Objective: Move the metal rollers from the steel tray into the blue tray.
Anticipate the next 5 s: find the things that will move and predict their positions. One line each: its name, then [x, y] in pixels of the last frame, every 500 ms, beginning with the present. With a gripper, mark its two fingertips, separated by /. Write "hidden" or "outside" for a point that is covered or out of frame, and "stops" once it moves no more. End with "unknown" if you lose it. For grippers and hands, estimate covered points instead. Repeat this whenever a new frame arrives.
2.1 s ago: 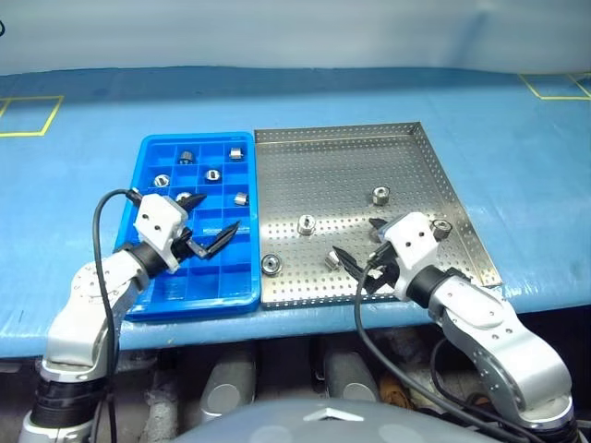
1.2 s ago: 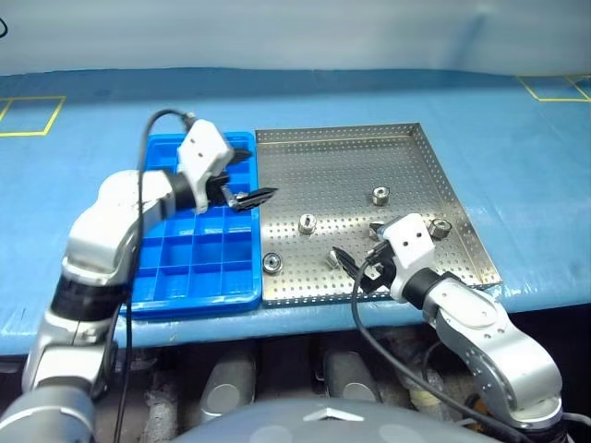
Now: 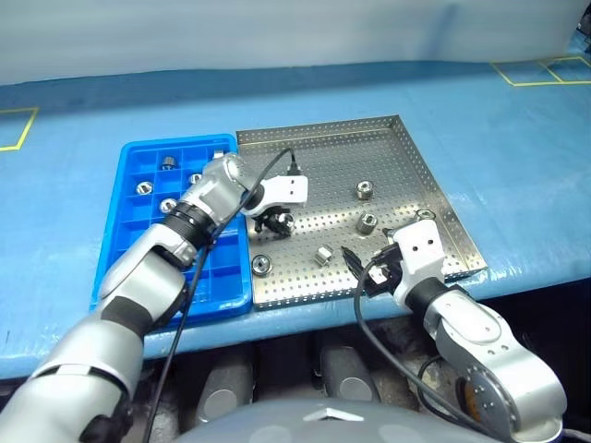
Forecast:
metal roller: [285, 222] [230, 179] hidden hidden hidden hidden hidden hidden [126, 244] stops
metal roller: [323, 255] [328, 257] hidden hidden hidden hidden hidden hidden [318, 253] [316, 237] [307, 182]
metal roller: [261, 265] [266, 266] [271, 264] [272, 264] [272, 264] [275, 263] [275, 263] [267, 264] [259, 265] [253, 267] [253, 267]
metal roller: [367, 223] hidden [379, 230] [381, 231] [382, 231] [386, 233] [386, 233] [375, 228] [364, 223] [356, 220] [356, 221]
metal roller: [365, 190] [373, 193] [380, 195] [383, 196] [384, 197] [387, 199] [387, 198] [374, 194] [362, 189] [353, 186] [354, 186]
metal roller: [425, 220] [432, 224] [440, 229] [441, 231] [443, 232] [447, 234] [446, 234] [433, 226] [421, 217] [412, 213] [413, 213]
left gripper: [287, 211]/[287, 232] [231, 159]/[244, 188] [182, 185]/[197, 201] [160, 200]/[174, 215] [153, 200]/[172, 215] [153, 195]/[179, 213] [184, 184]/[214, 207] [242, 204]/[258, 234] [301, 224]/[303, 261] [320, 224]/[318, 255] [307, 170]/[312, 195]
right gripper: [342, 246]/[383, 230] [284, 231]/[320, 207] [267, 232]/[300, 203] [262, 234]/[294, 205] [263, 234]/[295, 205] [266, 232]/[299, 204] [282, 239]/[316, 212] [306, 255]/[342, 232] [331, 272]/[368, 251] [337, 270]/[375, 251] [319, 252]/[358, 230]

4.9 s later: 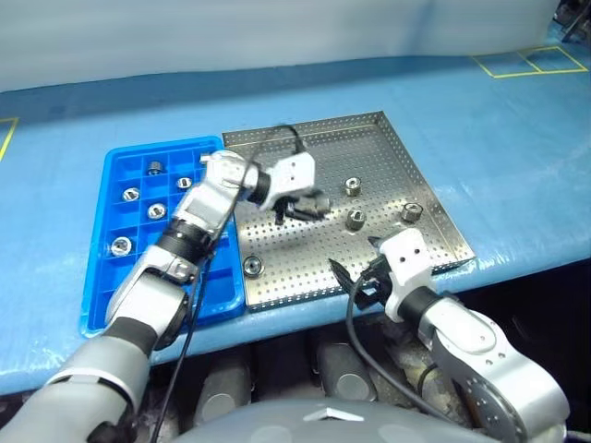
metal roller: [121, 246] hidden hidden hidden hidden hidden [163, 218] [163, 217] [171, 214] stops
metal roller: [319, 205] [271, 198] [226, 217] [181, 237] [187, 246] [187, 249] [187, 250] [187, 249] [194, 246] stops
metal roller: [252, 267] [260, 265] [268, 264] [277, 262] [279, 263] [279, 263] [280, 260] [281, 243] [293, 243] [293, 246] [295, 234]
metal roller: [356, 220] [365, 224] [377, 229] [388, 234] [389, 234] [390, 234] [392, 234] [392, 234] hidden hidden [400, 238]
metal roller: [353, 186] [364, 190] [377, 195] [390, 199] [391, 200] [392, 200] [394, 200] [394, 201] [403, 204] stops
metal roller: [411, 212] [423, 220] [436, 227] [449, 235] [450, 236] [451, 237] [453, 237] [453, 238] [462, 244] stops
left gripper: [320, 193]/[324, 217] [269, 186]/[278, 210] [222, 207]/[234, 228] [175, 228]/[191, 246] [184, 221]/[212, 244] [196, 211]/[232, 239] [202, 205]/[242, 235] [195, 207]/[235, 235] [185, 210]/[228, 236] stops
right gripper: [329, 258]/[368, 237] [300, 252]/[336, 227] [276, 253]/[308, 224] [252, 254]/[280, 221] [260, 265]/[282, 229] [267, 279]/[282, 240] [277, 283]/[285, 244] [304, 259]/[300, 234] [296, 247]/[302, 223] [282, 259]/[298, 225] [286, 243]/[303, 224]

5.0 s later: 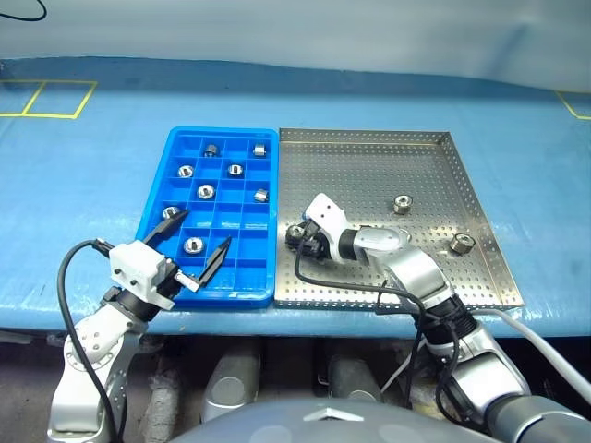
metal roller: [171, 214] [168, 215] [172, 213] [172, 212] [175, 211] hidden [135, 232] [110, 250] [85, 272] [71, 285] [87, 270]
metal roller: [194, 246] [191, 247] [194, 245] [195, 245] [196, 244] hidden hidden [142, 278] [123, 297] [111, 309] [123, 296]
metal roller: [295, 234] [294, 181] [254, 184] [234, 204] [235, 218] hidden hidden [178, 243] [157, 257] [143, 266] [158, 255]
metal roller: [400, 238] hidden [402, 240] [401, 240] [403, 241] [387, 233] [368, 225] [346, 219] [325, 216] [312, 214] [324, 214]
metal roller: [403, 204] hidden [405, 206] [405, 206] [406, 207] [388, 199] [367, 192] [343, 186] hidden hidden [319, 181]
metal roller: [462, 244] [459, 242] [463, 245] [465, 246] [466, 247] [449, 235] hidden [402, 209] [378, 201] [364, 195] [378, 199]
left gripper: [188, 210]/[231, 237] [189, 216]/[229, 242] [178, 224]/[222, 246] [177, 223]/[222, 247] [179, 221]/[223, 246] [228, 185]/[264, 214] [284, 169]/[309, 202] [349, 187]/[358, 220] [331, 178]/[343, 209] [314, 180]/[329, 212] [317, 187]/[334, 221]
right gripper: [286, 243]/[303, 224] [285, 190]/[301, 173] [247, 193]/[261, 176] [225, 210]/[242, 192] [223, 220]/[242, 199] [307, 214]/[340, 203] [359, 224]/[403, 219] [364, 262]/[412, 259] [366, 261]/[415, 260] [368, 260]/[416, 260] [361, 257]/[411, 256]

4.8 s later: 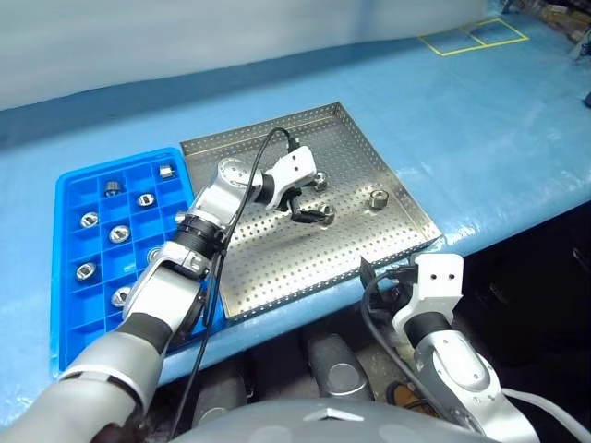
metal roller: [86, 271] [88, 269] [80, 275] [93, 264] [115, 249] [144, 231] [173, 213] [156, 224] [134, 237] [113, 250] [95, 265]
metal roller: [122, 297] [125, 293] [118, 300] hidden hidden hidden [195, 245] [180, 254] [162, 266] [143, 278] [128, 291]
metal roller: [157, 256] [159, 254] [152, 258] hidden hidden hidden [233, 221] [218, 227] [199, 234] [180, 241] [165, 250]
metal roller: [324, 214] [325, 213] [319, 213] [279, 167] [234, 175] [186, 218] [139, 262] [140, 285] [126, 302] [113, 318] [100, 334]
metal roller: [319, 181] hidden hidden [328, 182] [345, 187] [374, 197] [404, 206] [386, 200] [364, 193] [343, 186] [327, 183]
metal roller: [378, 199] [378, 198] [370, 197] [383, 201] [405, 212] [434, 228] [463, 245] [445, 235] [423, 223] [402, 210] [386, 203]
left gripper: [309, 183]/[330, 216] [330, 194]/[341, 228] [318, 202]/[327, 225] [273, 158]/[291, 178] [226, 167]/[248, 183] [175, 212]/[202, 225] [125, 257]/[155, 266] [186, 231]/[219, 246] [256, 195]/[286, 214] [326, 160]/[353, 181] [319, 170]/[344, 187]
right gripper: [361, 257]/[411, 256] [362, 258]/[411, 257] [364, 262]/[413, 259] [330, 238]/[374, 229] [291, 239]/[328, 221] [249, 258]/[278, 228] [207, 277]/[227, 234] [245, 265]/[273, 233] [294, 250]/[330, 232] [342, 234]/[388, 231] [342, 233]/[388, 230]

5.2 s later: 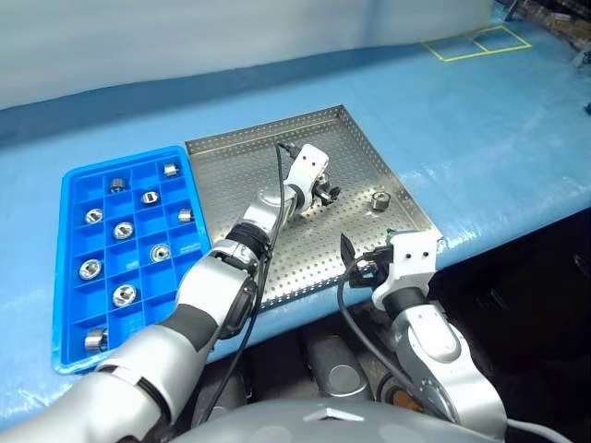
metal roller: [90, 269] [86, 272] [85, 273] hidden hidden hidden [150, 227] hidden [142, 232] stops
metal roller: [124, 295] [121, 298] [119, 299] [156, 272] hidden hidden hidden hidden hidden hidden hidden
metal roller: [160, 253] [157, 255] [155, 256] [194, 237] [223, 222] [216, 225] hidden hidden [205, 230] stops
metal roller: [96, 340] [93, 343] [91, 343] [126, 308] [152, 281] [145, 287] [140, 291] hidden [136, 296] stops
metal roller: [321, 182] [310, 164] [297, 142] [250, 179] [222, 213] [229, 234] [235, 252] [239, 253] hidden hidden hidden
metal roller: [380, 201] [376, 200] [375, 199] [418, 221] [451, 237] [443, 233] [439, 230] [439, 230] hidden hidden hidden
left gripper: [316, 174]/[339, 190] [302, 158]/[325, 170] [287, 137]/[309, 146] [241, 173]/[263, 186] [213, 208]/[234, 222] [221, 228]/[238, 245] [231, 232]/[247, 258] [257, 179]/[287, 206] [272, 184]/[304, 209] stops
right gripper: [342, 233]/[388, 230] [336, 226]/[382, 223] [328, 216]/[374, 211] [280, 228]/[318, 209] [242, 241]/[272, 211] [258, 243]/[290, 217] [272, 241]/[307, 219] [335, 208]/[376, 204] [402, 204]/[443, 205] [404, 206]/[442, 211] [406, 209]/[442, 218]

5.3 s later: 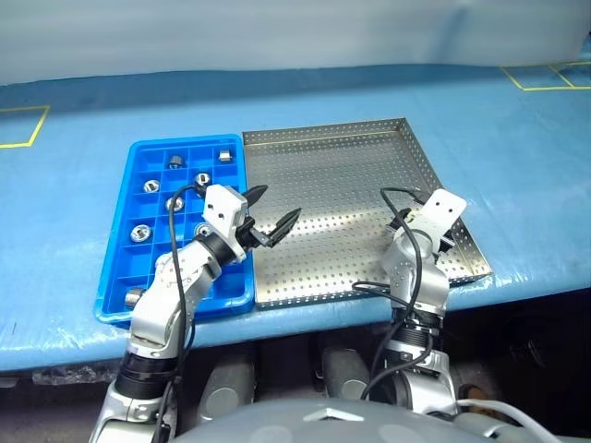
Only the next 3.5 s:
metal roller: [140, 234] [139, 234] [143, 232] [156, 225] [166, 220] hidden hidden hidden
metal roller: [204, 232] [202, 232] hidden hidden [227, 223] [221, 225] [215, 227] [211, 229]
metal roller: [135, 298] [134, 299] [136, 297] [147, 288] [157, 281] hidden hidden hidden
metal roller: hidden hidden hidden hidden [211, 265] [208, 271] [205, 277] [202, 281]
left gripper: [268, 186]/[301, 209] [263, 183]/[297, 204] [233, 190]/[270, 208] [194, 228]/[234, 245] [168, 261]/[209, 277] [185, 238]/[224, 258] [202, 214]/[239, 239] [216, 196]/[251, 223]
right gripper: [407, 210]/[441, 221] [399, 198]/[424, 205] [336, 199]/[357, 197] [262, 240]/[281, 227] [205, 276]/[222, 255] [249, 259]/[273, 240] [292, 242]/[324, 225] [330, 230]/[370, 216]

